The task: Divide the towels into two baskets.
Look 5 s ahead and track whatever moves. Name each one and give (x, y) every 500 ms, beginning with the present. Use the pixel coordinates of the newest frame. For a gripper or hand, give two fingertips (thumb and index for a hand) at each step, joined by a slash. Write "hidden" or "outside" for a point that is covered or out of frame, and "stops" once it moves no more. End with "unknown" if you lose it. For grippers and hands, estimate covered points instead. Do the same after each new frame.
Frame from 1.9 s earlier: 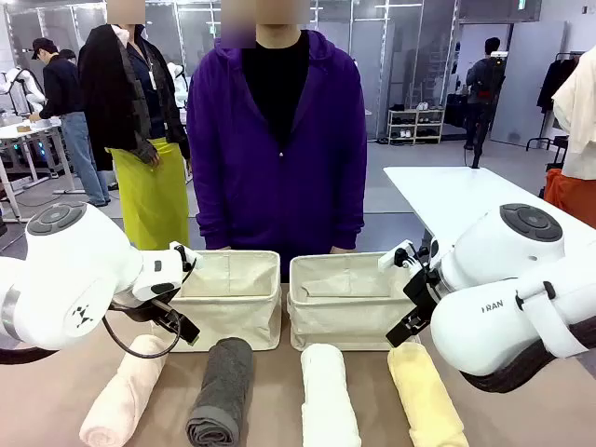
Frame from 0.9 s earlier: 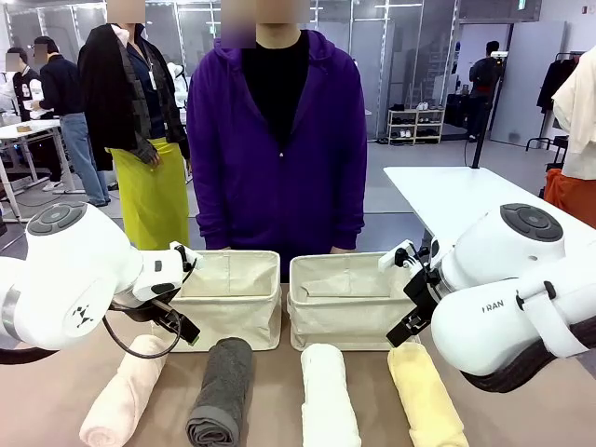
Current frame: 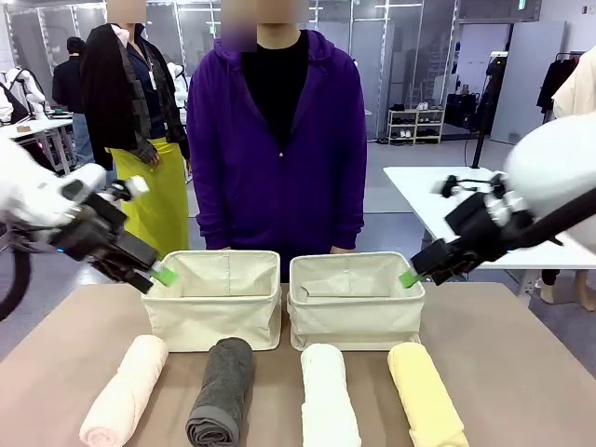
hand on the left: (229, 262)/(223, 277) (230, 262)/(223, 277) (231, 262)/(225, 277) (236, 261)/(229, 276) (252, 260)/(245, 275) (257, 258)/(251, 273) (248, 257)/(241, 272) (235, 256)/(227, 271) stops
hand on the right: (332, 263)/(339, 277) (332, 263)/(339, 277) (332, 263)/(339, 277) (330, 257)/(339, 271) (339, 240)/(349, 259) (341, 232)/(352, 255) (335, 233)/(347, 256) (329, 231)/(341, 254) stops
robot's left gripper: (174, 285)/(153, 289) (64, 248)/(68, 277) outside outside stops
robot's right gripper: (432, 281)/(402, 282) (508, 271)/(509, 239) outside outside outside outside outside outside (527, 314)/(502, 279) (476, 349)/(440, 323) (458, 369)/(418, 351)

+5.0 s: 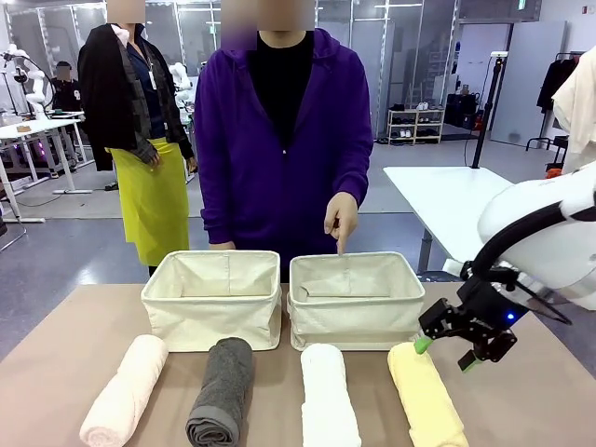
yellow rolled towel: (426, 397) (428, 398) (429, 399) (429, 396) (434, 362) (438, 354) (426, 316) (395, 257) (370, 256) (358, 257) (348, 281)
hand on the right: (327, 233)/(340, 256) (328, 237)/(341, 260) (329, 240)/(342, 264) (327, 237)/(340, 261) (328, 237)/(341, 261) (328, 235)/(341, 260) (329, 234)/(342, 258) (330, 233)/(343, 257) (332, 235)/(344, 258) (337, 241)/(347, 261) (341, 251)/(350, 268)
robot's right gripper: (458, 369)/(418, 351) (440, 383)/(398, 369) (428, 397)/(396, 389) (422, 393)/(400, 389) (423, 350)/(406, 355) (419, 344)/(403, 349) (421, 307)/(412, 320) (353, 241)/(355, 254) (347, 251)/(348, 262) (345, 251)/(346, 267) (343, 247)/(345, 270)

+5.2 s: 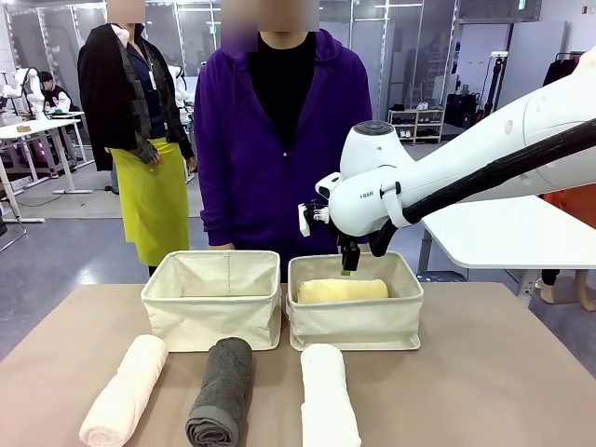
hand on the left: (235, 260)/(227, 275) (234, 261)/(226, 276) (233, 261)/(225, 276) (233, 261)/(225, 276) (233, 261)/(225, 276) (233, 261)/(226, 276) (232, 255)/(224, 270) (230, 246)/(219, 261) (228, 237)/(214, 251) (229, 235)/(213, 251) (227, 240)/(211, 258)
hand on the right: (342, 255)/(350, 270) (339, 259)/(347, 274) (339, 261)/(346, 276) (338, 261)/(346, 276) (338, 261)/(346, 276) (339, 261)/(346, 276) (345, 261)/(353, 275) (356, 260)/(363, 275) (367, 260)/(374, 275) (373, 260)/(380, 275) (367, 261)/(374, 276)
robot's right gripper: (343, 243)/(345, 270) (344, 241)/(345, 268) (343, 244)/(344, 271) (342, 242)/(342, 269) (372, 242)/(363, 264) (464, 274)/(456, 275) (569, 317)/(584, 300) outside outside stops

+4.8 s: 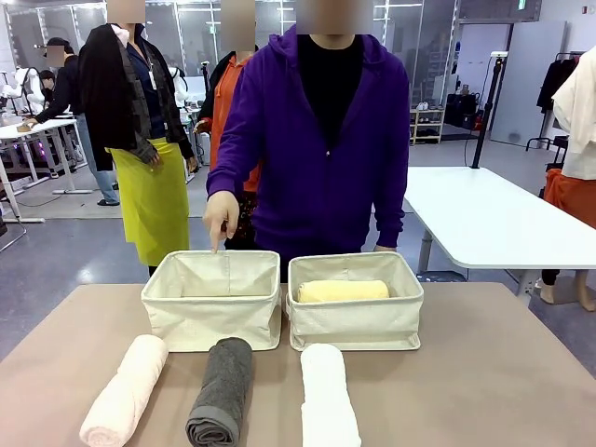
pale pink rolled towel: (125, 391) (125, 391) (125, 391) (125, 391) (125, 391) (128, 392) (130, 393) (130, 393) (128, 393) (128, 392) (120, 352)
hand on the left: (230, 237)/(214, 253) (222, 244)/(207, 264) (220, 246)/(206, 268) stops
hand on the right: (374, 261)/(381, 276) (357, 262)/(363, 277) (347, 261)/(355, 276) (343, 261)/(351, 276) stops
robot's left gripper: outside outside (52, 302)/(25, 326) (97, 334)/(64, 348) (130, 365)/(91, 373) (143, 384)/(103, 388) (148, 398)/(123, 401) (139, 398)/(132, 399) (142, 398)/(127, 400) (143, 397)/(127, 399) (127, 366)/(118, 359)

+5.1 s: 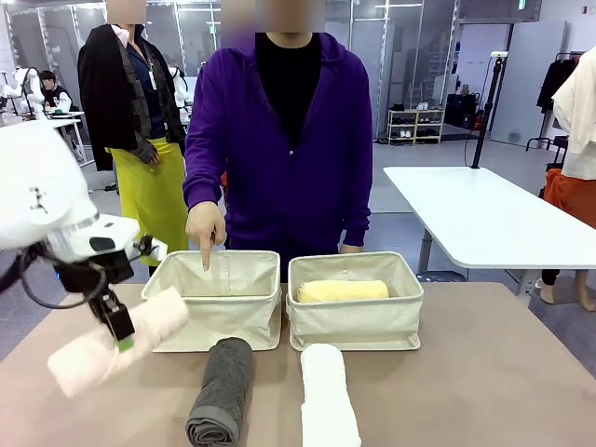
pale pink rolled towel: (118, 343) (160, 262) (171, 259) (178, 261) (214, 261) (224, 264) (217, 288) (216, 292) stops
hand on the left: (218, 244)/(206, 270) (223, 243)/(210, 267) (224, 242)/(210, 265) (224, 242)/(210, 264) (245, 244)/(233, 263) (236, 256)/(228, 271) (233, 259)/(225, 274) stops
robot's left gripper: (128, 351)/(121, 342) (158, 276)/(161, 262) (170, 269)/(174, 255) (176, 270)/(180, 256) (210, 269)/(213, 258) (221, 274)/(226, 257) (218, 275)/(226, 253) (220, 274)/(229, 249) (220, 275)/(229, 250) (220, 275)/(229, 250) (216, 272)/(220, 248)

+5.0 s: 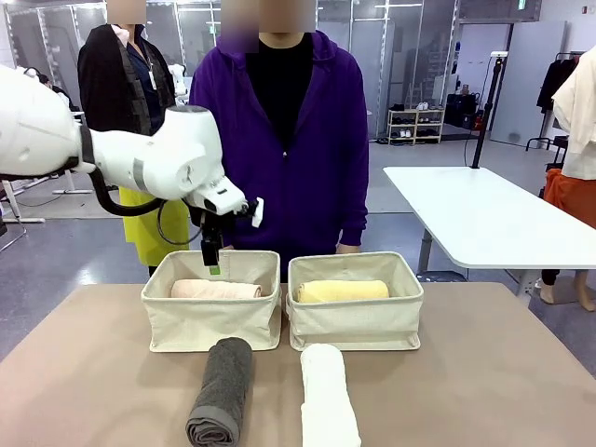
hand on the left: (233, 261)/(225, 276) (234, 261)/(226, 276) (235, 261)/(227, 276) (235, 262)/(227, 277) (239, 261)/(232, 276) (244, 260)/(236, 275) (248, 259)/(241, 274) (252, 258)/(245, 273) (242, 258)/(234, 273) (231, 259)/(223, 274) (232, 259)/(225, 274)
hand on the right: (336, 260)/(344, 275) (336, 259)/(344, 274) (335, 259)/(343, 274) (334, 258)/(343, 273) (332, 253)/(342, 267) (335, 248)/(345, 265) (337, 243)/(349, 263) (340, 238)/(353, 261) (336, 237)/(350, 260) stops
robot's left gripper: (216, 272)/(220, 248) (184, 237)/(183, 230) (63, 233)/(69, 249) outside outside stops
robot's right gripper: outside outside outside outside outside outside outside (537, 349)/(540, 322) (426, 350)/(404, 324) (383, 373)/(349, 352) (362, 401)/(324, 385)

